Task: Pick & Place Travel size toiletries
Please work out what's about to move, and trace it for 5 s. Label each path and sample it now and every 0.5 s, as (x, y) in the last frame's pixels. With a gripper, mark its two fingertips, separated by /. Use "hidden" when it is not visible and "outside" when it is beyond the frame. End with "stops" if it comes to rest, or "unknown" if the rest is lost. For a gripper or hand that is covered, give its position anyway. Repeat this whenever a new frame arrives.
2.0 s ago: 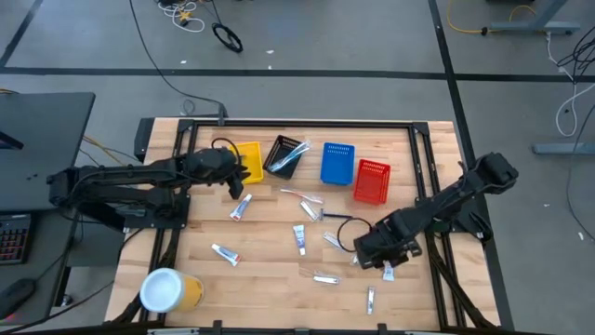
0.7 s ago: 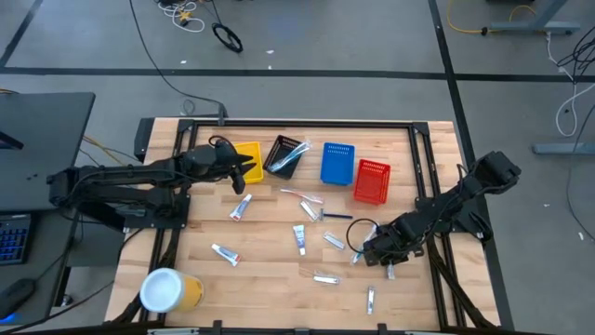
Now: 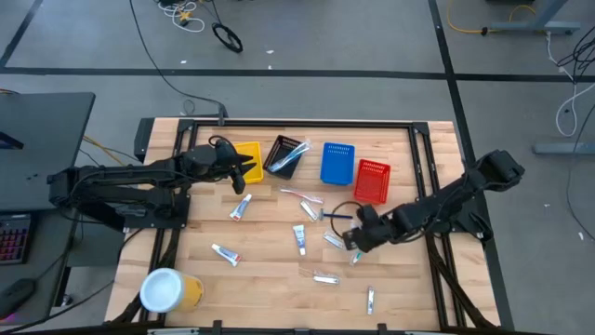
white toothpaste tube: (354, 229) (339, 172) (335, 165) stops
silver nail clipper: (334, 241) (334, 241) (334, 241) (334, 241) (334, 241) (334, 241) (334, 240) (335, 235) (348, 211) (369, 184) hidden
robot's right gripper: (350, 237)/(354, 235) (330, 169)/(334, 167) (337, 164)/(341, 161) (324, 172)/(329, 166) (323, 223)/(326, 215) (335, 244)/(338, 235) (338, 248)/(341, 240) (338, 242)/(339, 238) (345, 205)/(348, 201) (376, 188)/(380, 186) (360, 184)/(366, 180)

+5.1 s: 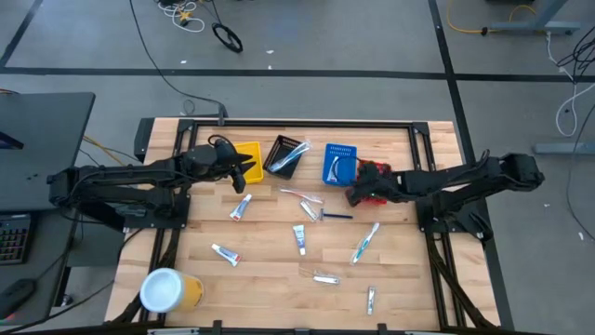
dark disposable razor: (336, 216) (336, 216) (336, 216) (332, 215) (316, 194) (305, 161) (303, 168) (300, 171) stops
robot's left gripper: (252, 157)/(256, 163) (252, 157)/(256, 162) (252, 157)/(256, 162) (252, 157)/(256, 162) (255, 162)/(257, 167) (271, 168)/(271, 175) (297, 164)/(297, 176) (304, 167)/(302, 179) (304, 167)/(302, 179) (303, 172)/(303, 175) (302, 172)/(302, 175)
robot's right gripper: (350, 182)/(356, 178) (334, 217)/(335, 210) (338, 221)/(340, 214) (336, 216)/(337, 214) (310, 199)/(311, 197) (309, 165)/(310, 163) (307, 174)/(307, 172) (307, 176)/(307, 174) (299, 177)/(300, 175) stops

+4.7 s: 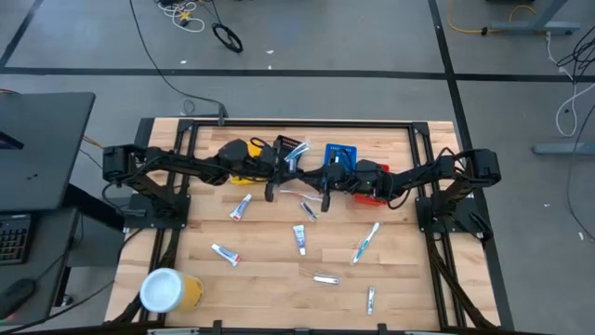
dark disposable razor: (296, 173) (297, 167) hidden hidden hidden (249, 165) (249, 165) (249, 165) hidden hidden (249, 165)
wrapped pink toothbrush: (302, 195) (302, 195) (302, 195) (302, 195) (302, 195) (302, 195) (301, 195) (300, 195) hidden (282, 153) (286, 148)
robot's left gripper: (303, 172)/(303, 175) (300, 165)/(300, 167) (261, 144)/(262, 146) (243, 158)/(246, 160) (261, 154)/(264, 160) (288, 188)/(286, 198) (298, 189)/(296, 200) (293, 192)/(292, 200) (293, 194)/(293, 195) (272, 163)/(272, 163) (283, 153)/(283, 153)
robot's right gripper: (299, 177)/(300, 175) (305, 177)/(306, 171) (305, 179)/(307, 173) (305, 179)/(307, 173) (305, 180)/(307, 174) (306, 177)/(307, 171) (305, 175)/(307, 170) (306, 175)/(308, 170) (306, 175)/(308, 170) (315, 176)/(317, 170) (314, 181)/(316, 176)

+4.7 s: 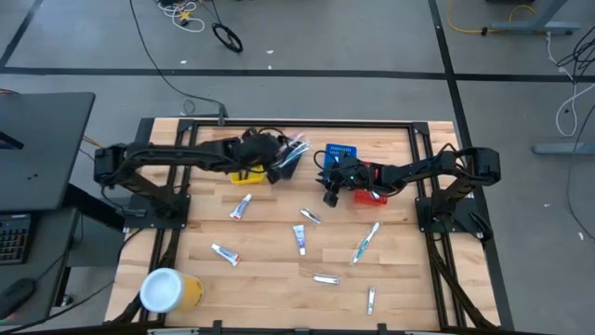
robot's left gripper: (279, 153)/(279, 153) (285, 153)/(285, 153) (281, 155)/(281, 156) (279, 156)/(283, 160) (281, 151)/(286, 159) (273, 177)/(277, 186) (248, 192)/(254, 200) (251, 194)/(256, 202) (256, 194)/(261, 202) (257, 198)/(261, 208) (257, 200)/(260, 210)
robot's right gripper: (316, 180)/(318, 175) (314, 181)/(316, 175) (312, 180)/(314, 175) (310, 178)/(312, 173) (311, 183)/(313, 174) (309, 189)/(312, 181) (309, 190)/(311, 181) (303, 213)/(304, 204) (296, 246)/(297, 236) (302, 261)/(306, 253) (300, 258)/(307, 253)

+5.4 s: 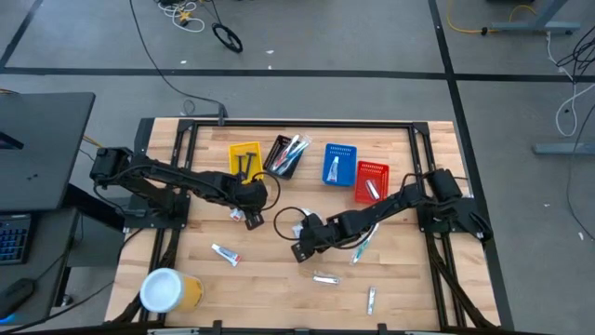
white and blue toothpaste tube: (299, 239) (302, 236) (307, 225) (324, 191) hidden hidden hidden hidden hidden (345, 168) (345, 168)
robot's left gripper: (257, 198)/(260, 208) (257, 198)/(260, 207) (257, 197)/(260, 207) (257, 197)/(261, 207) (260, 197)/(263, 206) (265, 196)/(267, 206) (265, 196)/(268, 206) stops
robot's right gripper: (300, 252)/(307, 248) (305, 245)/(311, 241) (311, 239)/(314, 234) (324, 208)/(328, 204) (340, 167)/(345, 164) (342, 169)/(347, 165) (334, 170)/(341, 165) (309, 211)/(313, 203) (308, 218)/(313, 211) (310, 217)/(312, 213) (329, 196)/(331, 193)

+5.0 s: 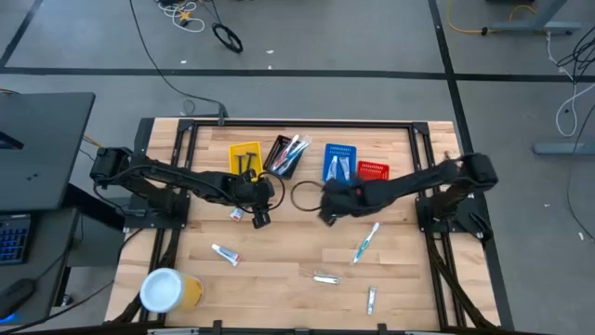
wrapped teal toothbrush: (365, 243) (365, 243) (365, 243) (365, 243) (365, 243) (365, 243) (366, 243) (370, 245) (363, 235) (315, 195) (301, 181)
robot's left gripper: (269, 195)/(272, 205) (269, 195)/(272, 205) (269, 195)/(272, 205) (269, 195)/(272, 205) (269, 195)/(273, 205) (269, 195)/(273, 205) (280, 192)/(282, 203) (283, 191)/(285, 202) (283, 191)/(285, 202) (288, 196)/(290, 206) (303, 183)/(305, 194)
robot's right gripper: (329, 196)/(331, 193) (366, 180)/(370, 178) (371, 185)/(378, 181) (358, 194)/(365, 191) (364, 238)/(371, 236) (372, 230)/(379, 229) (365, 238)/(373, 238) (371, 237)/(376, 237) (358, 227)/(360, 226) (309, 189)/(311, 187) (299, 186)/(300, 183)

